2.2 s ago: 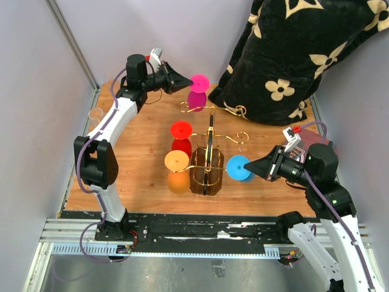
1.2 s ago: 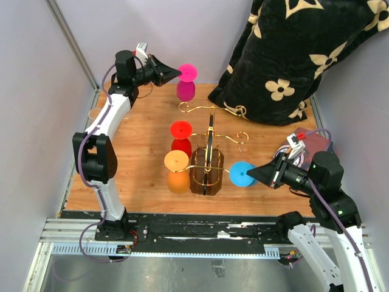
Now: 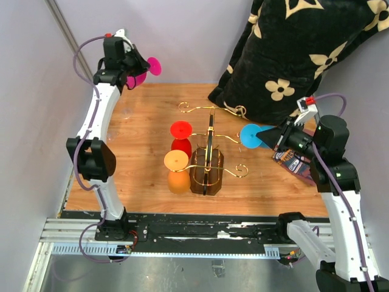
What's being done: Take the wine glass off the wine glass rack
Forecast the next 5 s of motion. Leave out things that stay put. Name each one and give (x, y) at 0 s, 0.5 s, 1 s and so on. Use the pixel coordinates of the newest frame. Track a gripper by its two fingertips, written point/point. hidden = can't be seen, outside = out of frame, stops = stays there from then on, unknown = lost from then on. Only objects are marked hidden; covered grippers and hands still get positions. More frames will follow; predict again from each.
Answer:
magenta wine glass: (142, 74) (145, 86) (139, 89) (138, 91) (135, 89) (137, 87) (143, 87) (151, 87) (156, 87) stops
robot's left gripper: (150, 65)/(150, 65) (167, 84)/(167, 84) (159, 92)/(159, 92) (158, 99)/(158, 99) (153, 100)/(153, 100) (155, 100)/(155, 100) (157, 101)/(158, 101) (162, 102)/(164, 104) (162, 98)/(169, 104) (166, 94)/(178, 104) (177, 97)/(188, 108)

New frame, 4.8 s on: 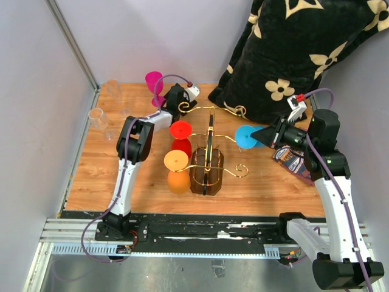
blue wine glass: (253, 136) (255, 135) (258, 134) (271, 133) (283, 135) (298, 132) (288, 130) (276, 133) (275, 132) (274, 140) (270, 141)
robot's left gripper: (173, 95)/(185, 106) (177, 96)/(188, 105) (178, 88)/(189, 93) (182, 74)/(191, 78) (178, 56)/(189, 60) (171, 49)/(183, 52) (169, 55)/(182, 58) (167, 60)/(180, 63) (168, 63)/(180, 66) stops
robot's right gripper: (252, 134)/(253, 134) (254, 132)/(255, 132) (257, 132)/(257, 131) (266, 133)/(267, 132) (269, 137)/(270, 136) (278, 145)/(278, 144) (270, 147)/(271, 146) (263, 153)/(263, 153) (260, 152)/(261, 151) (256, 159)/(261, 150) (253, 167)/(260, 151)

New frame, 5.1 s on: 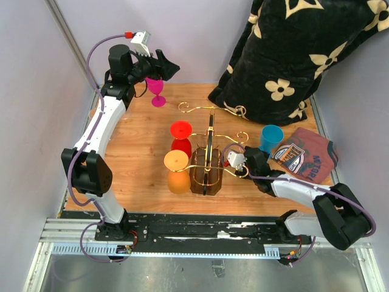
red wine glass: (181, 139) (181, 139) (181, 139) (181, 139) (181, 139) (181, 139) (181, 139) (180, 138) (175, 132) (177, 131) (181, 132)
orange wine glass: (177, 172) (177, 171) (174, 170) (172, 169) (171, 169) (171, 169) (171, 169) (172, 169) (173, 170) (173, 170) (169, 169)
robot's left gripper: (166, 64)/(179, 67) (165, 64)/(179, 67) (165, 64)/(178, 66) (164, 63)/(178, 66) (161, 64)/(175, 66) (166, 87)/(166, 87) (165, 112)/(172, 111) (171, 124)/(177, 124) (177, 124)/(177, 124) (181, 123)/(181, 123) (172, 119)/(172, 119)
robot's right gripper: (253, 168)/(260, 152) (252, 176)/(261, 158) (255, 180)/(266, 163) (258, 182)/(270, 164) (268, 171)/(284, 154) (268, 144)/(284, 137) (266, 147)/(283, 142) (265, 145)/(283, 141) (266, 146)/(284, 142) stops

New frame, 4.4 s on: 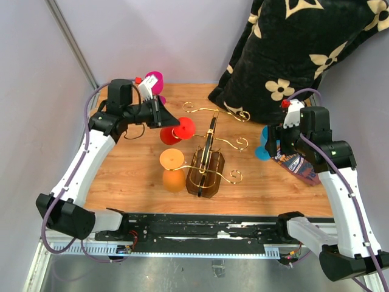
red wine glass: (177, 131) (180, 132) (184, 132) (177, 114) (142, 90) (101, 128) (91, 153) (90, 165) (92, 163) (94, 159) (98, 153)
orange wine glass: (173, 170) (170, 169) (167, 168) (165, 165) stops
robot's left gripper: (180, 122)/(180, 122) (175, 119)/(175, 119) (176, 126)/(176, 126) (186, 107)/(186, 107) (149, 81)/(149, 81) (121, 120)/(121, 120) (116, 144)/(116, 144) (117, 152)/(117, 152) (118, 158)/(118, 158) (120, 159)/(120, 159) (123, 157)/(123, 157)
robot's right gripper: (266, 147)/(284, 142) (267, 147)/(285, 143) (267, 147)/(286, 143) (268, 147)/(286, 143) (267, 148)/(285, 144) (263, 146)/(281, 142) (261, 145)/(278, 141) stops

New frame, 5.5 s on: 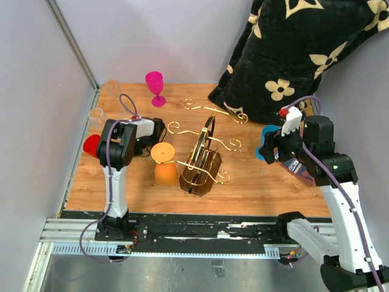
red wine glass: (100, 150) (103, 145) (108, 145) (109, 146) stops
orange wine glass: (165, 164) (165, 164) (165, 164) (165, 164) (165, 164) (165, 164) (165, 164) (165, 164) (165, 164) (167, 161) (170, 157)
robot's left gripper: (120, 156)/(120, 157) (120, 152)/(122, 152) (115, 148)/(123, 150) (123, 142)/(136, 143) (150, 137)/(163, 136) (156, 124)/(169, 122) (155, 118)/(168, 116) (150, 109)/(164, 106) (145, 106)/(160, 102) stops
robot's right gripper: (259, 151)/(277, 143) (258, 150)/(275, 143) (258, 151)/(275, 143) (258, 151)/(275, 143) (258, 151)/(275, 143) (253, 141)/(269, 134) (218, 141)/(231, 131) (180, 147)/(190, 139) (162, 149)/(172, 143) (166, 149)/(169, 148) (167, 150)/(167, 149)

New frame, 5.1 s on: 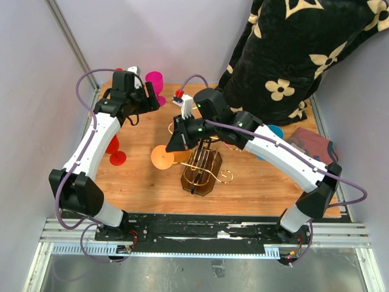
orange wine glass: (171, 156) (161, 159) (163, 159) (164, 162) (163, 162) (168, 159) (177, 154) (163, 151) (155, 170) (172, 173) (160, 174)
robot's left gripper: (144, 108)/(159, 104) (144, 108)/(159, 104) (143, 108)/(158, 105) (142, 109)/(157, 106) (142, 109)/(157, 106) (142, 109)/(158, 106) (143, 109)/(158, 106) (139, 109)/(155, 106) (129, 107)/(145, 102) (122, 107)/(137, 101) (120, 109)/(135, 102)
robot's right gripper: (166, 150)/(167, 150) (165, 155)/(166, 155) (166, 157)/(167, 157) (163, 159)/(165, 158) (161, 159)/(161, 158) (163, 161)/(163, 161) (181, 153)/(181, 153) (159, 145)/(159, 145) (155, 191)/(156, 190) (176, 193)/(176, 192) (163, 197)/(163, 196)

